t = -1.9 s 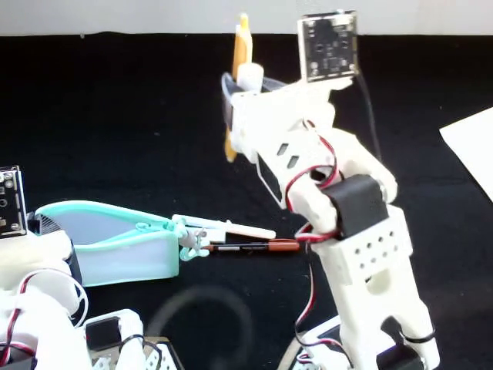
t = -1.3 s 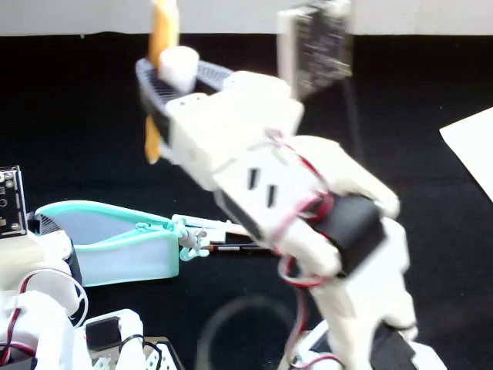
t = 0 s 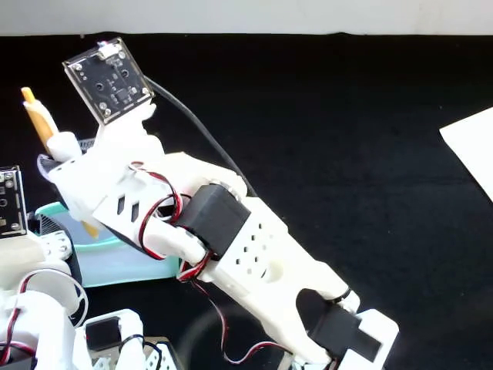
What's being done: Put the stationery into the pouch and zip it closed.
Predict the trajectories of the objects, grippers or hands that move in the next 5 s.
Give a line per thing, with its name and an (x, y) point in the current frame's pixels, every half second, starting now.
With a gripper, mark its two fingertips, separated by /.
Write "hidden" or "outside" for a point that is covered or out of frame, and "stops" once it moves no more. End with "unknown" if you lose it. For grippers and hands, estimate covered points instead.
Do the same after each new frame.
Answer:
orange pen: (60, 163) (71, 185) (85, 214) (118, 275) stops
white pen: hidden hidden hidden (224, 227) (224, 227) (224, 227) (224, 227) hidden hidden (202, 125) (153, 74)
black marker with brown caps: hidden (250, 247) (250, 247) (250, 247) (250, 247) (250, 247) (248, 250) (246, 258) stops
left gripper: (37, 215)/(42, 216) (36, 214)/(41, 214) (36, 214)/(41, 215) (37, 216)/(42, 217) (37, 216)/(42, 217) (37, 216)/(42, 217) (21, 226)/(25, 226) stops
right gripper: (41, 157)/(68, 143) (52, 178)/(77, 166) (76, 165)/(109, 151) (131, 123)/(185, 108) (287, 143)/(327, 131) (220, 244)/(241, 217) (212, 241)/(225, 217) (209, 232)/(215, 221) (207, 210)/(212, 204) (192, 113)/(202, 109) (135, 44)/(155, 40)

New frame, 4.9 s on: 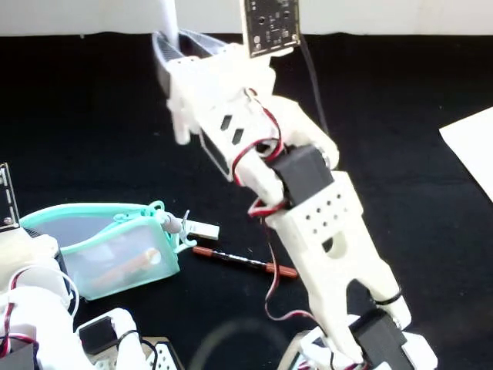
white pen: (173, 66) (72, 110) (49, 144) (58, 182) (81, 196) (103, 237) (108, 279) stops
left gripper: (20, 227)/(25, 228) (17, 228)/(22, 229) (16, 228)/(21, 229) (17, 227)/(22, 227) (18, 227)/(23, 227) (17, 227)/(22, 227) (17, 227)/(22, 227) (15, 229)/(20, 229) (11, 234)/(16, 234) stops
right gripper: (157, 33)/(176, 31) (45, 89)/(70, 79) (19, 124)/(42, 113) (31, 165)/(53, 153) (66, 187)/(97, 164) (94, 189)/(137, 155) (172, 171)/(217, 142) (246, 195)/(280, 167) (205, 241)/(228, 210) (193, 242)/(209, 216) (189, 234)/(197, 220)

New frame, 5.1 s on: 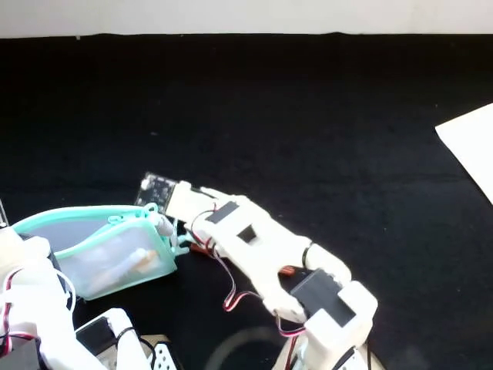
translucent mint zip pouch: (99, 248) (98, 246) (98, 246) (98, 247) (98, 248) (98, 248) (100, 242) stops
white eraser: hidden hidden (173, 110) (87, 133) (59, 196) (63, 224) (92, 235) (128, 258) stops
black marker with brown caps: (243, 260) (243, 250) (243, 250) hidden hidden (243, 250) (243, 250) hidden (243, 250) stops
right gripper: (188, 232)/(195, 220) (197, 166)/(208, 157) (162, 125)/(184, 114) (74, 149)/(102, 131) (51, 213)/(75, 191) (51, 240)/(78, 217) (62, 227)/(102, 192) (116, 169)/(161, 143) (218, 143)/(259, 135) (239, 221)/(265, 203) (234, 262)/(248, 242)

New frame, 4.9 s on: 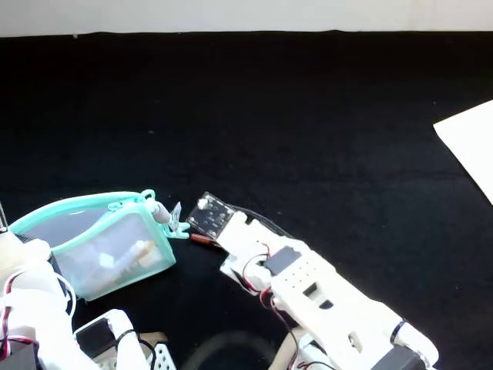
black marker with brown caps: (243, 250) hidden (234, 139) (116, 97) (35, 160) (55, 183) (78, 210) (91, 232) (101, 252) (107, 264) (107, 264)
right gripper: (233, 264)/(250, 240) (237, 254)/(242, 246) (226, 135)/(235, 132) (106, 101)/(121, 93) (21, 158)/(37, 149) (38, 171)/(58, 156) (59, 188)/(85, 166) (117, 162)/(146, 145) (184, 125)/(215, 117) (217, 145)/(246, 138) (197, 220)/(221, 203)

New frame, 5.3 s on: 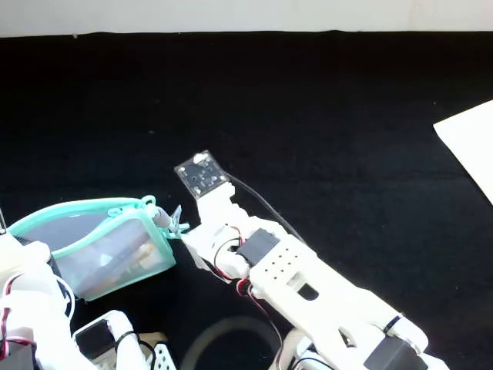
left gripper: (8, 236)/(13, 236) (8, 236)/(13, 236) (8, 236)/(13, 236) (8, 236)/(13, 236) (8, 236)/(13, 236) (8, 236)/(12, 236) (7, 236)/(11, 236) (5, 235)/(10, 234) (4, 233)/(9, 232) (3, 231)/(7, 230) (5, 226)/(10, 224)
right gripper: (185, 234)/(206, 216) (176, 247)/(193, 221) (169, 236)/(187, 218) (180, 218)/(187, 209) (168, 213)/(176, 204) (165, 202)/(172, 194) (163, 190)/(169, 184) (169, 184)/(178, 178) (182, 182)/(196, 174) (195, 179)/(215, 170) (195, 189)/(215, 178)

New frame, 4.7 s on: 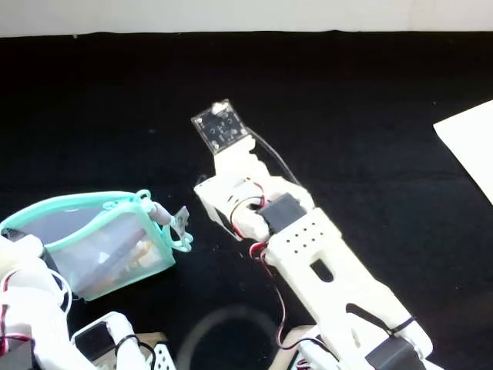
translucent mint zip pouch: (95, 241) (97, 239) (99, 236) (100, 234) (100, 234) (100, 234) (100, 234) (100, 233) (102, 229) stops
orange pen: (112, 272) (115, 270) (117, 267) (119, 265) stops
white pen: (106, 272) (108, 270) (110, 268) (112, 266) (112, 266) (112, 266) (112, 266) (112, 266) (113, 264) stops
black marker with brown caps: (106, 263) (108, 261) (110, 258) (112, 257) (112, 257) (112, 257) (112, 257) (112, 256) (113, 254) stops
left gripper: (2, 230)/(7, 229) (7, 223)/(12, 222) (12, 216)/(17, 214) (15, 210)/(21, 208) (15, 210)/(21, 208) (15, 210)/(21, 208) (15, 210)/(21, 208) (16, 209)/(21, 208) (18, 207)/(23, 206) stops
right gripper: (200, 178)/(222, 169) (191, 196)/(211, 184) (182, 214)/(200, 199) (175, 228)/(191, 209) (174, 221)/(190, 204) (173, 215)/(188, 198) (173, 206)/(184, 193) (174, 194)/(182, 183) (205, 172)/(212, 166) (215, 130)/(224, 123) (203, 99)/(216, 89)

